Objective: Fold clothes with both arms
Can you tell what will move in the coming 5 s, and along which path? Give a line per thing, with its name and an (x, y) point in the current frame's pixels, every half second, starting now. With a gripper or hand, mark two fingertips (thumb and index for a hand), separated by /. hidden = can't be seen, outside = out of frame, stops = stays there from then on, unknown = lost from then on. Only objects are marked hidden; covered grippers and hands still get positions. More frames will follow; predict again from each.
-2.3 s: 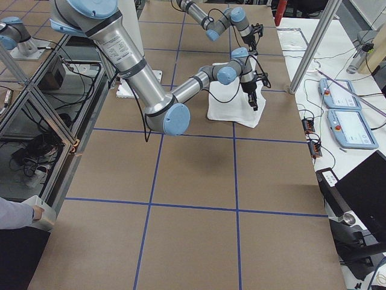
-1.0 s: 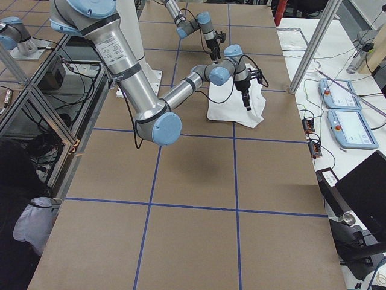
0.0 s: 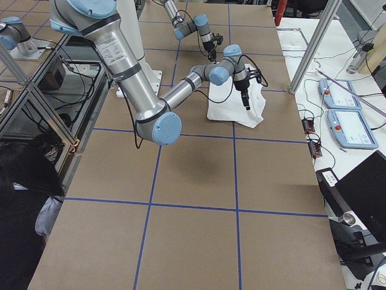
white garment: (236, 96) (240, 89) (243, 83) (246, 76) stops
robot's left gripper: (216, 66)/(216, 66) (233, 53)/(233, 53) (256, 50)/(256, 50) (265, 49)/(264, 53) (261, 43)/(258, 51) stops
robot's right gripper: (247, 100)/(248, 110) (245, 98)/(246, 108) (242, 96)/(243, 106) (236, 89)/(236, 99) (226, 84)/(221, 94) (223, 90)/(217, 98) (222, 93)/(217, 100) (220, 94)/(215, 100) (219, 94)/(218, 96) (220, 94)/(220, 95) (223, 96)/(223, 96)

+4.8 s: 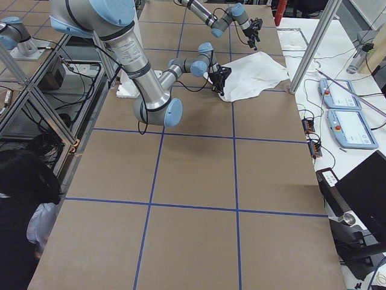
white garment: (247, 77) (247, 77) (247, 78) (247, 78) (247, 78) (247, 78) (247, 78) (247, 78) (245, 79) (244, 79) (230, 80)
human hand: (41, 256)/(40, 261) (39, 261)/(38, 266) (38, 264)/(36, 270) (39, 259)/(37, 264) (41, 256)/(39, 260) (42, 252)/(40, 257) outside outside outside outside outside
robot's left gripper: (259, 43)/(256, 51) (257, 43)/(254, 51) (238, 45)/(235, 49) (209, 53)/(209, 56) (202, 67)/(204, 70) (202, 69)/(204, 73) (202, 71)/(204, 73) (202, 72)/(204, 74) (203, 73)/(203, 74) (203, 70)/(203, 71) (195, 59)/(195, 59)
robot's right gripper: (223, 96)/(223, 96) (220, 96)/(220, 96) (212, 90)/(212, 90) (212, 89)/(212, 89) (212, 89)/(211, 89) (212, 90)/(211, 90) (211, 90)/(211, 90) (211, 90)/(211, 90) (211, 90)/(211, 90) (210, 90)/(210, 90) (191, 77)/(191, 77)

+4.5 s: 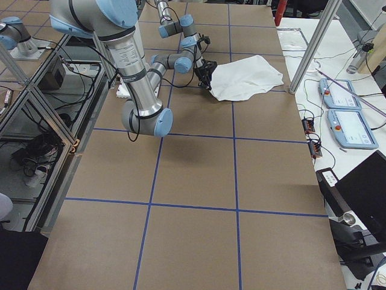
white garment: (244, 79) (228, 80) (213, 81) (202, 82) (209, 82) (214, 83) stops
robot's left gripper: (202, 70)/(202, 70) (194, 58)/(194, 58) (181, 41)/(181, 41) (191, 50)/(191, 50) (212, 51)/(212, 51) (233, 60)/(233, 60) (240, 54)/(239, 59) (238, 48)/(235, 54) stops
robot's right gripper: (210, 90)/(209, 90) (189, 76)/(189, 76) (174, 66)/(174, 66) (190, 69)/(190, 69) (206, 75)/(206, 75) (219, 79)/(219, 80) (231, 78)/(228, 85) (229, 77)/(225, 86) (224, 85)/(222, 89) (224, 89)/(223, 92) (227, 91)/(227, 91)

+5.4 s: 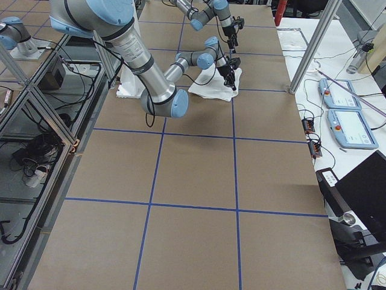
robot's left gripper: (237, 47)/(234, 54) (237, 47)/(234, 54) (237, 47)/(234, 54) (237, 47)/(234, 53) (237, 46)/(234, 53) (236, 46)/(234, 53) (235, 43)/(232, 50) (235, 22)/(229, 29) outside/(224, 1) outside outside
robot's right gripper: (234, 91)/(234, 91) (227, 81)/(226, 84) (204, 76)/(201, 84) (199, 80)/(195, 88) (201, 84)/(198, 92) (203, 82)/(200, 90) (216, 75)/(214, 85) (229, 95)/(232, 106) (224, 137)/(231, 152) (194, 177)/(199, 197) (184, 187)/(186, 207)

